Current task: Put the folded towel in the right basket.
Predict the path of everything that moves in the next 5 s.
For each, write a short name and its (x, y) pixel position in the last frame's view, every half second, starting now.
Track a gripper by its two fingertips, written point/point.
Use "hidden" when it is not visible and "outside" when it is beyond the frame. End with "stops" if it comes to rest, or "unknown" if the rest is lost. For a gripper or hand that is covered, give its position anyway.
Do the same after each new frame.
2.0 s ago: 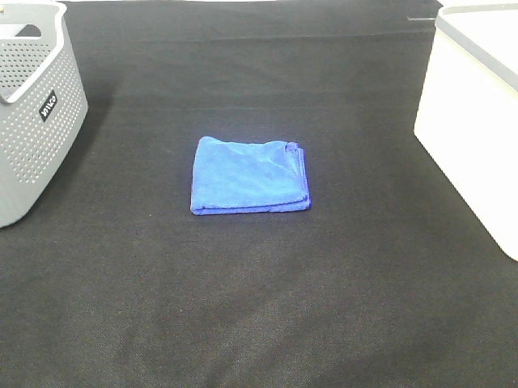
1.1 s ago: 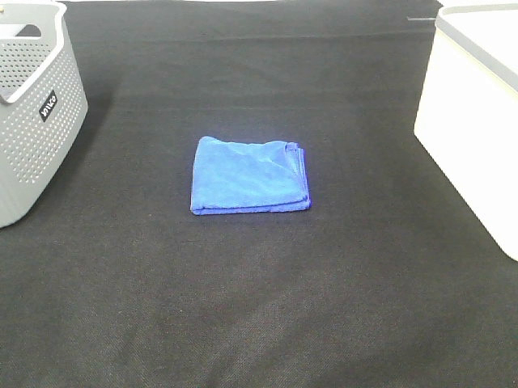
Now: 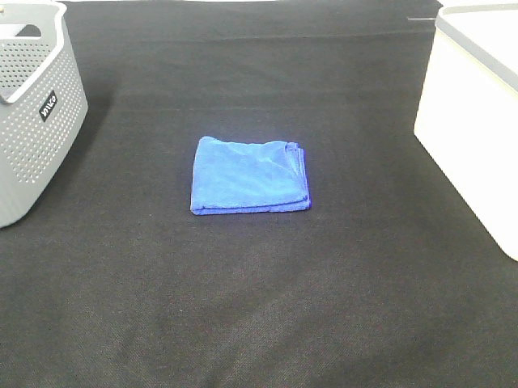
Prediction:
folded blue towel: (250, 176) (250, 176) (250, 176) (250, 176) (250, 176) (250, 176) (250, 176) (250, 176) (250, 176) (234, 178) hidden
black robot gripper: outside outside outside outside outside outside (350, 54)/(425, 83) (304, 128)/(357, 154) (286, 142)/(330, 168) (233, 164)/(273, 171) outside

